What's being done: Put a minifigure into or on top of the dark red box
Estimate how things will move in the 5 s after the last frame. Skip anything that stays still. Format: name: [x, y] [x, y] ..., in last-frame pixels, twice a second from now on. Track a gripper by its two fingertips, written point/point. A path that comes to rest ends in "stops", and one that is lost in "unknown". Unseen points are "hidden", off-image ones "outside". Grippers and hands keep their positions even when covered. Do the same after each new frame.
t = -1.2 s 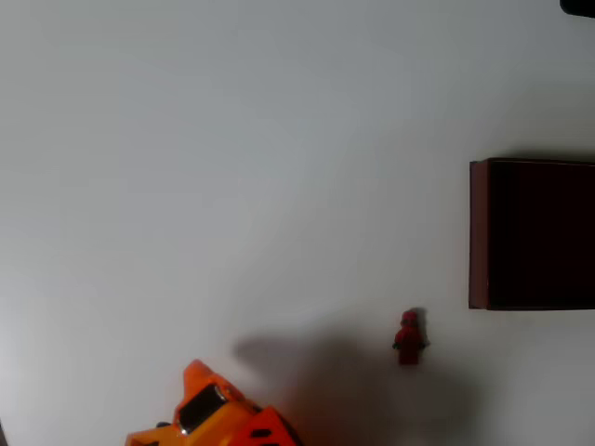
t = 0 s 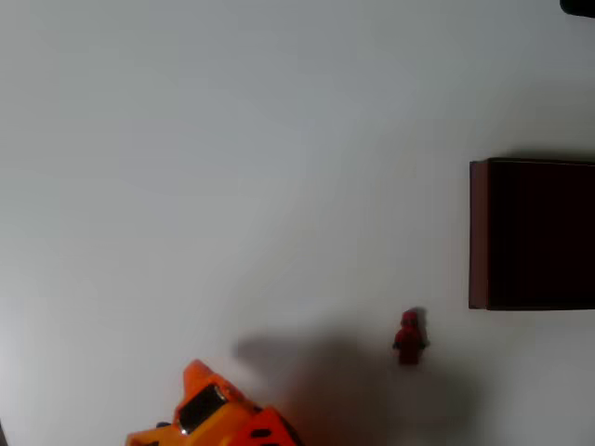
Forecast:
gripper: [199, 366]/[199, 366] [208, 357]/[199, 344] [231, 319]/[234, 313] [301, 310]/[341, 299] [348, 327]/[390, 327] [392, 347]/[432, 354] [394, 356]/[432, 358] [392, 363]/[430, 364] [390, 361]/[426, 362] [389, 361]/[422, 361] [389, 359]/[419, 359]

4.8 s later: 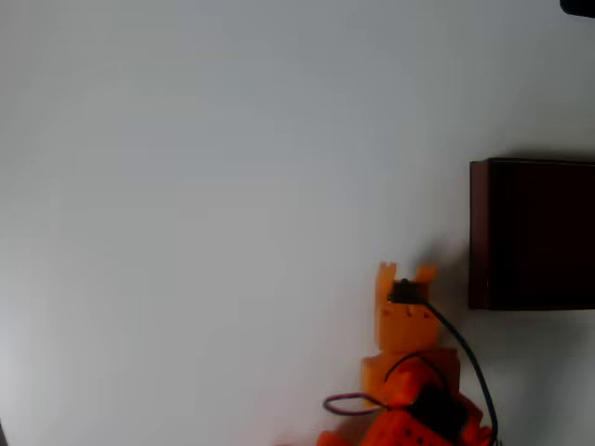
gripper: [387, 362]/[419, 363] [391, 356]/[408, 356] [401, 348]/[411, 348] [469, 288]/[480, 286] [550, 262]/[569, 261] [517, 276]/[544, 269] [335, 288]/[335, 288] [234, 334]/[234, 333] [194, 326]/[194, 326] [194, 370]/[184, 358] [185, 382]/[177, 375]

